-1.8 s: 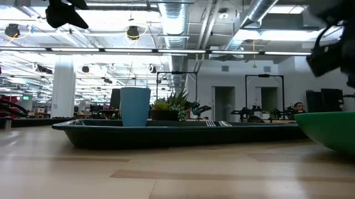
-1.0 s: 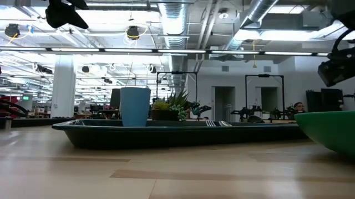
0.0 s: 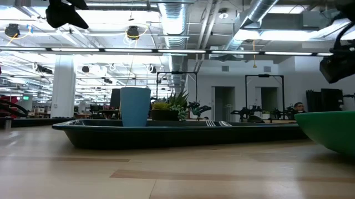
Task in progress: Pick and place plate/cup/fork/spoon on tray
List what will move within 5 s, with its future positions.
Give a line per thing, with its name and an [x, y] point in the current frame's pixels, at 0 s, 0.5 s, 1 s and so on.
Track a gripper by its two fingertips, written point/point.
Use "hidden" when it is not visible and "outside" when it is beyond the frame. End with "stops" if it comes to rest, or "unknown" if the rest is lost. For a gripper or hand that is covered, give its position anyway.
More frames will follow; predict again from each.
green plate: [335, 132] [335, 132] [305, 27] [202, 64] [166, 90] [163, 105] [159, 114] [152, 118] [147, 119] stops
robot's left gripper: [87, 27]/[87, 11] [87, 27]/[87, 11] [88, 27]/[88, 12] [88, 27]/[88, 12] [87, 27]/[87, 11] [87, 27]/[87, 11] [87, 27]/[87, 11] [87, 27]/[87, 12] [91, 26]/[92, 11] [97, 15]/[92, 2] outside
robot's right gripper: outside outside [332, 63]/[332, 63] [221, 75]/[221, 75] [201, 98]/[201, 98] [199, 106]/[199, 106] [197, 114]/[199, 115] [194, 111]/[198, 115] [193, 75]/[197, 82] outside outside

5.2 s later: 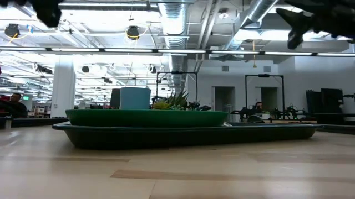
robot's left gripper: outside [80, 33]/[65, 15] [86, 41]/[71, 26] [87, 42]/[73, 27] [87, 42]/[73, 28] [87, 42]/[73, 29] [90, 51]/[77, 41] stops
robot's right gripper: outside/[275, 10] [286, 10]/[278, 22] [282, 27]/[275, 37] [278, 50]/[273, 57] [279, 62]/[275, 69] [280, 46]/[276, 53] [281, 52]/[275, 57] [276, 59]/[272, 63] [270, 66]/[269, 69] stops

